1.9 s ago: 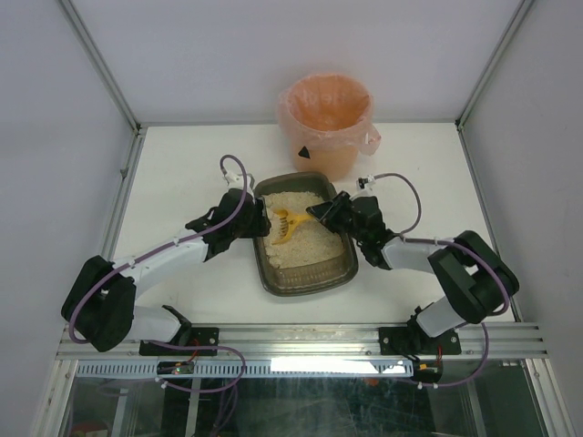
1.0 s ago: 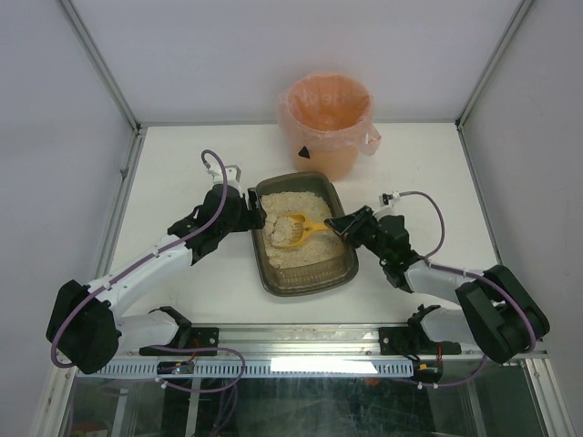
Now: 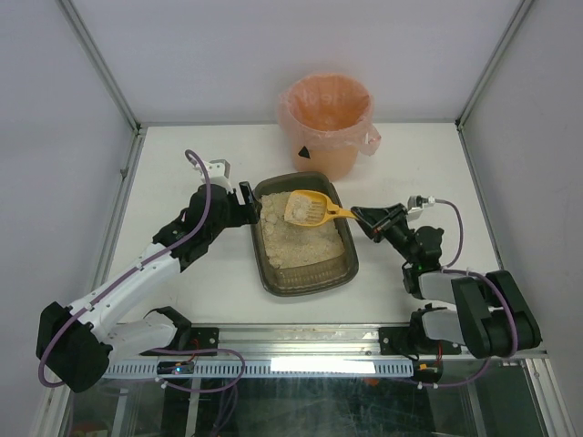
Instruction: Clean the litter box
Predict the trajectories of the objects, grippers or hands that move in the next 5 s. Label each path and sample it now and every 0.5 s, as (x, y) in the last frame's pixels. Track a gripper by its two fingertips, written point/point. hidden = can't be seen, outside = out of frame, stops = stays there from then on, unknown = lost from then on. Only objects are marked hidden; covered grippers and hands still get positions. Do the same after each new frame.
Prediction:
yellow slotted scoop: (315, 208) (314, 211) (316, 209) (317, 212) (317, 211) (316, 209) (318, 209) (322, 180) (342, 107) (357, 88) (357, 85)
beige litter clump: (301, 208) (302, 219) (306, 217) (306, 219) (311, 217) (310, 214) (312, 210) (313, 184) (333, 111) (339, 100) hidden
robot's right gripper: (352, 207)/(351, 209) (353, 208)/(352, 210) (355, 206)/(355, 208) (356, 208)/(355, 210) (355, 207)/(355, 209) (355, 203)/(355, 205) (356, 202)/(356, 204) (363, 182)/(362, 184) (388, 97)/(389, 99) (390, 76)/(392, 77) (370, 75)/(374, 75)

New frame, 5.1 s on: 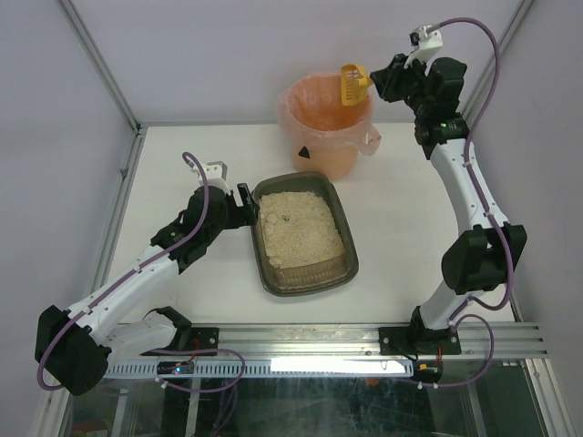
yellow slotted scoop: (356, 84) (355, 87) (317, 198) (329, 216) (331, 228) (327, 231) (310, 228) (294, 224) (289, 219) stops
robot's left gripper: (230, 208)/(257, 205) (235, 213)/(259, 210) (240, 216)/(262, 215) (241, 217)/(262, 215) (243, 218)/(263, 217) (246, 218)/(266, 217) (247, 219)/(266, 218) (255, 225)/(265, 225) stops
robot's right gripper: (375, 73)/(379, 72) (389, 85)/(393, 84) (334, 181)/(338, 181) (332, 195)/(336, 195) (326, 206)/(331, 205) (327, 210)/(331, 210) (318, 212)/(322, 213) (312, 209)/(315, 211) (301, 201)/(303, 202) (297, 200)/(300, 201) (301, 204)/(302, 205)

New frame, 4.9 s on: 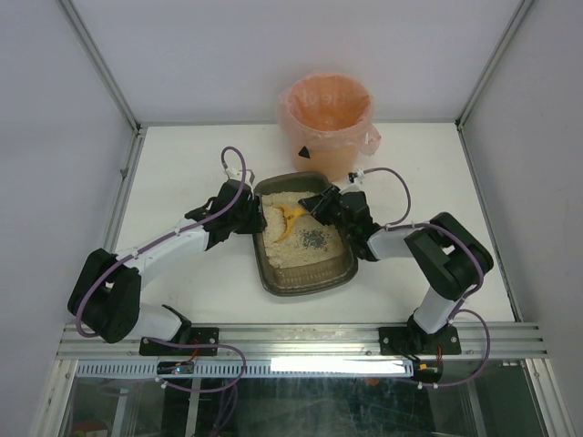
yellow slotted scoop: (289, 219) (291, 224) (294, 228) (305, 224) (312, 218) (315, 217) (316, 212) (317, 209) (318, 207) (314, 208) (307, 216)
robot's left gripper: (255, 224)/(266, 224) (251, 222)/(271, 221) (245, 218)/(269, 217) (243, 212)/(266, 210) (236, 202)/(260, 200) (235, 202)/(260, 199) (235, 202)/(260, 200) (236, 203)/(260, 200) (239, 205)/(262, 203) (245, 212)/(264, 210) (251, 216)/(264, 214)
robot's right gripper: (299, 202)/(301, 204) (305, 211)/(306, 213) (312, 213)/(313, 215) (329, 209)/(330, 211) (346, 202)/(346, 204) (346, 208)/(345, 210) (348, 201)/(347, 203) (350, 196)/(350, 198) (349, 198)/(349, 200) (341, 190)/(343, 192) (323, 194)/(326, 195)

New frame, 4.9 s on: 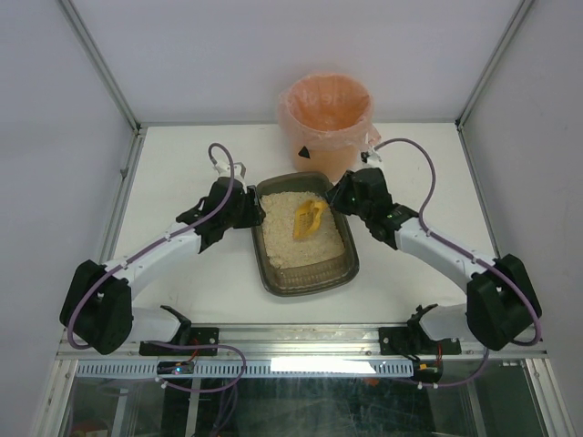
yellow slotted scoop: (311, 216) (295, 215) (285, 214) (288, 221) (291, 225) (296, 225) (306, 219) (305, 223) (289, 226) stops
robot's right gripper: (326, 195)/(329, 196) (305, 193)/(308, 194) (295, 196)/(298, 198) (302, 207)/(304, 209) (309, 212)/(311, 213) (312, 209)/(314, 211) (327, 201)/(329, 202) (317, 203)/(320, 203) (303, 208)/(306, 209) (296, 200)/(298, 201) (302, 208)/(304, 210)

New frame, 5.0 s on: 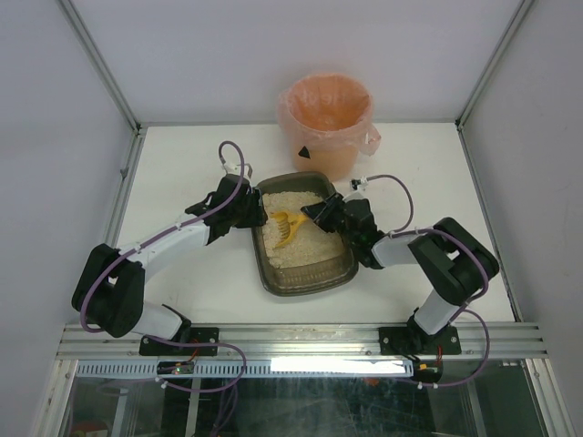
yellow slotted scoop: (287, 226) (290, 227) (306, 223) (314, 219) (328, 219) (333, 218) (337, 213) (335, 200) (322, 214) (310, 220) (295, 222)
dark litter box: (305, 234) (305, 234) (319, 237) stops
robot's left gripper: (253, 218)/(266, 217) (248, 215)/(268, 214) (242, 208)/(264, 206) (241, 207)/(263, 205) (242, 207)/(263, 205) (243, 207)/(263, 205) (246, 207)/(265, 205) (253, 211)/(269, 210) (266, 215)/(279, 215) stops
robot's right gripper: (303, 209)/(304, 210) (310, 209)/(312, 210) (330, 206)/(331, 207) (339, 199)/(340, 201) (360, 204)/(360, 206) (365, 203)/(365, 205) (366, 201)/(366, 203) (367, 179)/(368, 181) (335, 190)/(338, 190) (317, 193)/(320, 194) (307, 198)/(310, 200)

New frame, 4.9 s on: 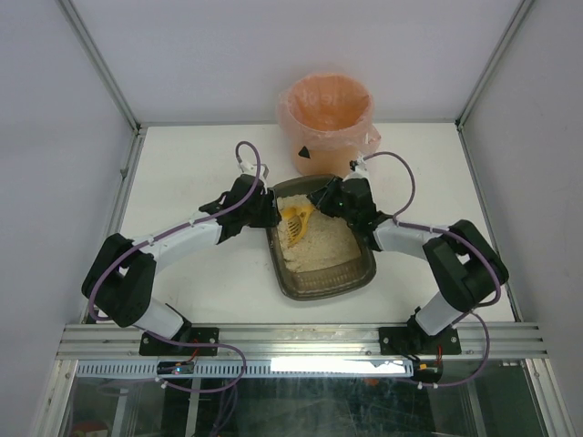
yellow slotted scoop: (296, 221) (287, 225) (289, 230) (294, 231) (301, 229) (309, 229) (311, 232) (301, 237) (295, 243) (297, 246) (299, 249)
dark litter box: (320, 238) (308, 235) stops
robot's left gripper: (268, 218)/(281, 218) (255, 216)/(268, 216) (254, 216)/(267, 215) (254, 216)/(267, 215) (254, 216)/(267, 215) (254, 216)/(268, 216) (255, 219)/(269, 218) stops
robot's right gripper: (308, 197)/(310, 198) (299, 206)/(301, 208) (305, 216)/(307, 217) (315, 216)/(317, 217) (325, 211)/(326, 213) (322, 189)/(325, 189) (312, 208)/(315, 208) (303, 208)/(306, 207) (297, 220)/(300, 220) (307, 228)/(309, 229) (315, 233)/(317, 234)

